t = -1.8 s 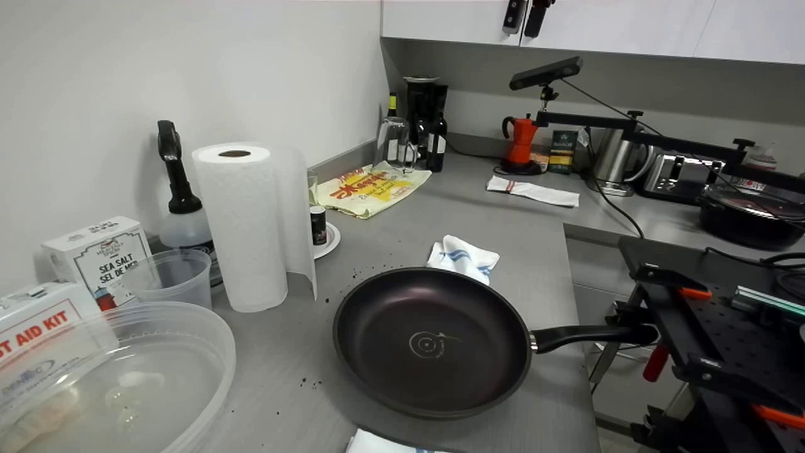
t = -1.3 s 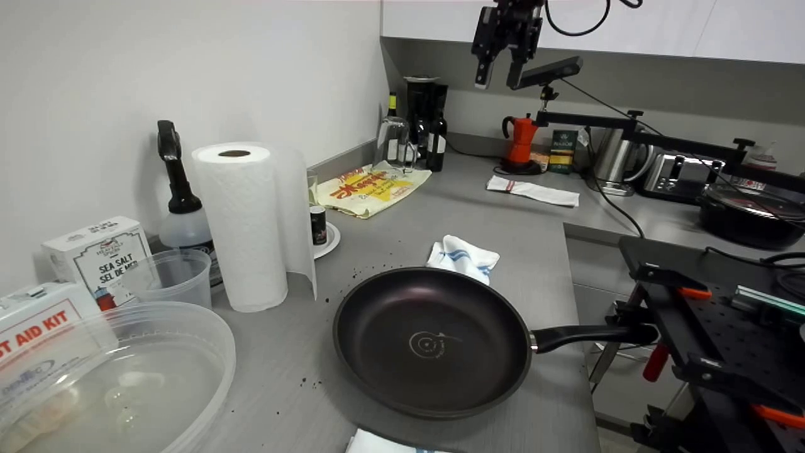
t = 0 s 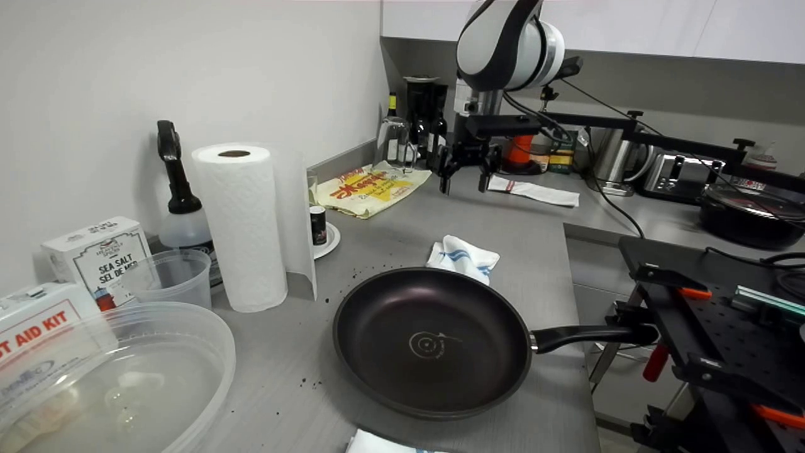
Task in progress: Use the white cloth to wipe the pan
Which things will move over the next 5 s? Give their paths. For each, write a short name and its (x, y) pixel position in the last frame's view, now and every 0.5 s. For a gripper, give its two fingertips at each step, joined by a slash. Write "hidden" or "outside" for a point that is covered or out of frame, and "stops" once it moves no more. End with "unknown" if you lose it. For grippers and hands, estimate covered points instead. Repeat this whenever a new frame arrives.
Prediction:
white cloth with blue stripes: (462, 260) (462, 260) (462, 260) (462, 260) (462, 260) (461, 260) (459, 260) (444, 238) (434, 206) (435, 228) (452, 257)
gripper: (480, 190)/(446, 194) (480, 228)/(447, 234) (478, 246)/(444, 252) (483, 257)/(450, 265) (479, 268)/(455, 274) (467, 271)/(462, 272) (465, 269)/(461, 270) (450, 236)/(445, 237) (442, 208)/(438, 209) (445, 230)/(440, 231) (462, 257)/(458, 260)

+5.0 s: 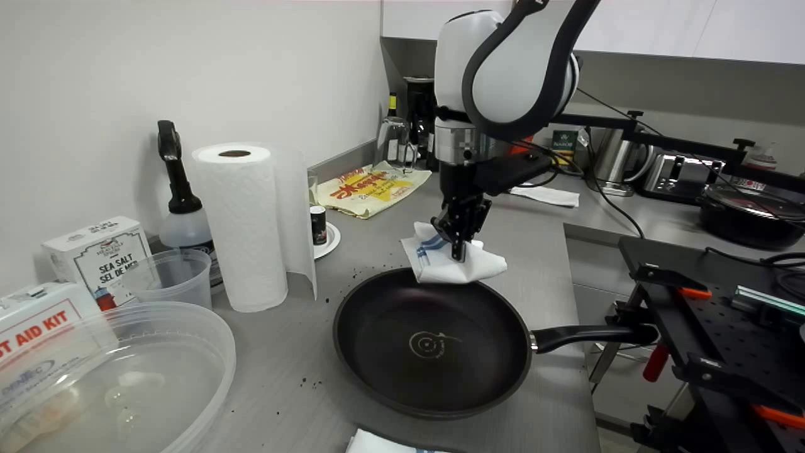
white cloth with blue stripes: (452, 257) (449, 267) (446, 277) (443, 287) (443, 292) (444, 296) (441, 306) (435, 342) (434, 367) (437, 370) (441, 345)
gripper: (462, 257)/(458, 260) (467, 281)/(464, 284) (458, 286)/(455, 290) (455, 287)/(452, 291) (455, 291)/(452, 295) (454, 297)/(452, 301) (454, 312)/(451, 316) (446, 339)/(443, 344) (446, 390)/(442, 395) (448, 388)/(443, 392) (447, 356)/(441, 358)

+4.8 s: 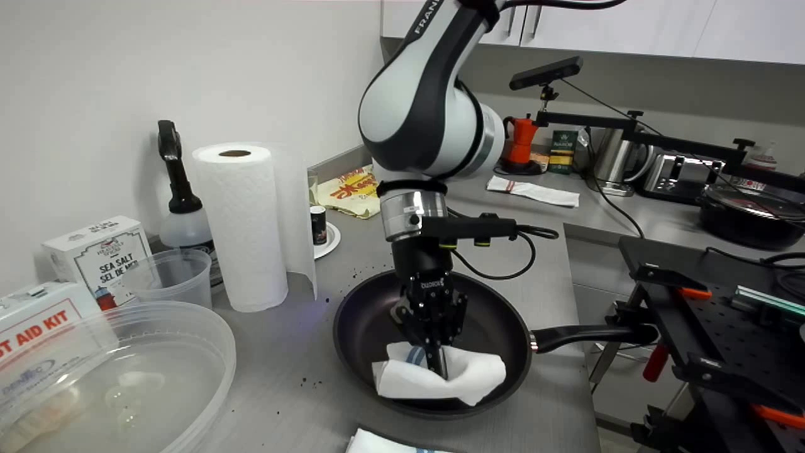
white cloth with blue stripes: (439, 372) (445, 304) (449, 226) (453, 187) (453, 196) (450, 223) (451, 241) (449, 252) stops
gripper: (449, 376)/(443, 379) (457, 310)/(453, 312) (460, 223)/(456, 224) (465, 180)/(462, 180) (458, 197)/(454, 197) (458, 224)/(454, 224) (459, 244)/(456, 245) (460, 247)/(451, 249) (467, 241)/(441, 247) (466, 221)/(433, 228) (481, 204)/(449, 216)

